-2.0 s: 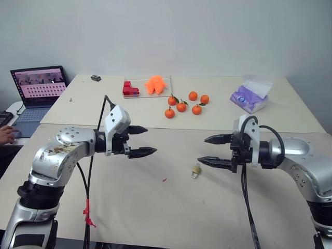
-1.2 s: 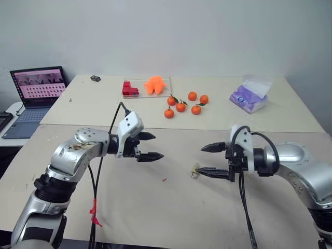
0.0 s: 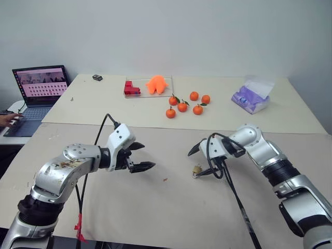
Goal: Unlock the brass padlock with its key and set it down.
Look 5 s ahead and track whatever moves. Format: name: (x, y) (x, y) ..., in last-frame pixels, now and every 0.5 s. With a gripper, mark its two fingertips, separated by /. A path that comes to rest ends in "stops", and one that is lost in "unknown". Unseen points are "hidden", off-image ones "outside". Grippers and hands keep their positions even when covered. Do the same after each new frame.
brass padlock: (196, 172) (196, 172) (196, 172) (196, 172) (197, 171) (198, 173) (197, 172) (198, 172) (199, 172) (201, 172) (203, 170)
small silver key: (198, 165) (198, 165) (198, 165) (200, 166) hidden hidden (204, 169) (204, 169) (205, 169) (207, 169) (210, 168)
left gripper: (145, 146)/(156, 164) (142, 148)/(154, 165) (139, 149)/(151, 165) (139, 148)/(151, 165) (139, 148)/(151, 164) (144, 148)/(157, 165) (151, 150)/(163, 168) (175, 153)/(187, 171) (191, 161)/(202, 180) (201, 167)/(210, 183) (204, 168)/(211, 177)
right gripper: (188, 156)/(195, 175) (186, 158)/(195, 177) (185, 163)/(196, 182) (190, 171)/(195, 179) (190, 171)/(193, 175) (171, 159)/(170, 164) (198, 157)/(201, 174) (203, 157)/(204, 180) (206, 156)/(205, 178) (207, 153)/(205, 176) (208, 148)/(206, 171)

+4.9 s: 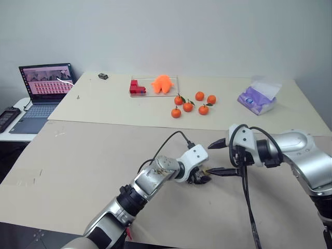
brass padlock: (203, 171) (204, 168) (186, 160) (177, 159) (181, 163) (181, 163) (183, 164) (183, 164) (184, 164) stops
small silver key: (210, 168) (211, 167) (194, 159) (185, 158) (189, 163) (190, 164) (192, 164) (192, 164) (193, 164) stops
left gripper: (204, 168)/(212, 178) (204, 167)/(207, 171) (187, 159)/(188, 164) (177, 157)/(177, 162) (181, 161)/(181, 167) (182, 161)/(182, 167) (184, 162)/(184, 168) (184, 162)/(184, 168) (184, 161)/(184, 168) stops
right gripper: (208, 148)/(205, 171) (209, 148)/(206, 171) (204, 153)/(203, 177) (199, 155)/(198, 180) (195, 152)/(192, 178) (194, 156)/(191, 173) (194, 154)/(191, 171) (193, 162)/(193, 163) (193, 157)/(192, 165) (195, 155)/(194, 166) (195, 158)/(194, 166)

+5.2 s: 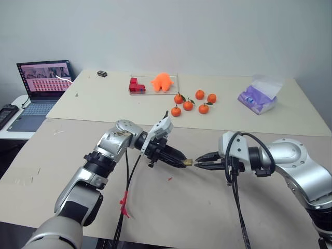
brass padlock: (186, 162) (187, 161) (190, 158) (193, 155) (196, 152) (195, 156) (195, 158) (196, 159) (198, 161) (196, 161) (194, 160)
small silver key: (195, 162) (196, 161) (199, 158) (202, 154) (204, 151) (204, 155) (204, 157) (205, 158) (207, 160) (206, 161) (204, 160)
left gripper: (187, 160)/(186, 167) (188, 159)/(188, 166) (190, 156)/(190, 163) (193, 153)/(193, 160) (196, 151)/(196, 156) (195, 154)/(195, 160) (196, 157)/(195, 163) (196, 158)/(196, 164) (197, 160)/(197, 165) (196, 159)/(196, 165) (194, 158)/(194, 163)
right gripper: (195, 160)/(194, 165) (196, 161)/(196, 162) (198, 157)/(197, 161) (199, 150)/(198, 161) (201, 144)/(199, 160) (199, 145)/(198, 163) (196, 154)/(196, 175) (195, 155)/(195, 173) (193, 157)/(193, 169) (193, 158)/(192, 167) (191, 157)/(190, 165)

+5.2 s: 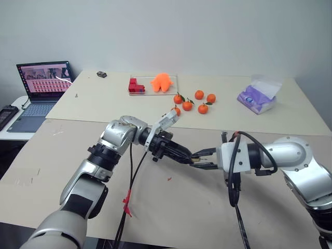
brass padlock: (193, 159) (193, 157) (194, 156) (195, 157) (194, 155) (191, 153) (190, 151) (192, 150) (194, 150) (194, 148) (194, 144)
small silver key: (203, 159) (202, 156) (203, 155) (204, 156) hidden (198, 151) (199, 150) (202, 149) (203, 150) (204, 149) (205, 145)
left gripper: (193, 157)/(193, 163) (193, 154)/(192, 160) (193, 154)/(193, 160) (195, 155)/(194, 161) (194, 153)/(193, 159) (191, 151)/(190, 156) (190, 149)/(189, 154) (192, 148)/(192, 154) (194, 148)/(193, 154) (191, 139)/(191, 145) (182, 118)/(183, 125)
right gripper: (190, 156)/(189, 165) (189, 153)/(189, 161) (189, 147)/(191, 160) (192, 146)/(195, 160) (194, 141)/(195, 154) (195, 141)/(195, 153) (194, 143)/(194, 156) (194, 144)/(193, 156) (194, 146)/(193, 154) (194, 145)/(194, 151) (195, 141)/(194, 147)

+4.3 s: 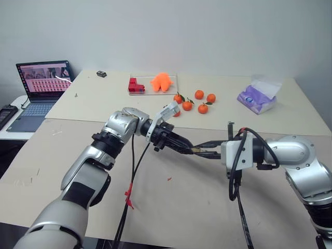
brass padlock: (194, 150) (194, 146) (194, 141) (194, 133) (193, 129) (194, 127) (195, 125) (196, 123) (195, 124) (195, 126) (195, 131)
small silver key: (203, 150) (204, 146) (205, 143) (205, 135) (205, 131) (206, 128) (207, 126) (208, 125) (207, 125) (207, 127) (206, 132)
left gripper: (194, 148)/(193, 154) (186, 127)/(186, 133) (177, 106)/(179, 113) (183, 116)/(184, 120) (189, 122)/(189, 124) (189, 124)/(189, 126) (187, 125)/(188, 127) (186, 126)/(186, 128) (185, 126)/(185, 128) (183, 126)/(183, 128) (171, 128)/(172, 134)
right gripper: (193, 147)/(193, 153) (195, 143)/(194, 149) (196, 139)/(195, 145) (196, 130)/(194, 136) (195, 126)/(194, 132) (196, 123)/(194, 130) (197, 122)/(196, 128) (199, 120)/(197, 126) (198, 121)/(196, 127) (197, 123)/(196, 129) (198, 129)/(196, 135)

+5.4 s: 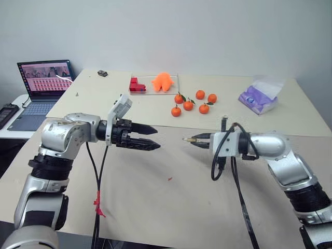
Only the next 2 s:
brass padlock: (190, 140) (176, 152) (182, 159) (187, 161) (188, 161)
small silver key: (200, 141) hidden hidden (196, 162) (196, 162)
left gripper: (158, 132)/(161, 146) (151, 133)/(153, 155) (153, 139)/(154, 161) (158, 139)/(159, 160) (152, 128)/(158, 148)
right gripper: (191, 137)/(190, 143) (178, 150)/(179, 155) (183, 157)/(186, 163) (210, 149)/(212, 165) (214, 147)/(209, 163)

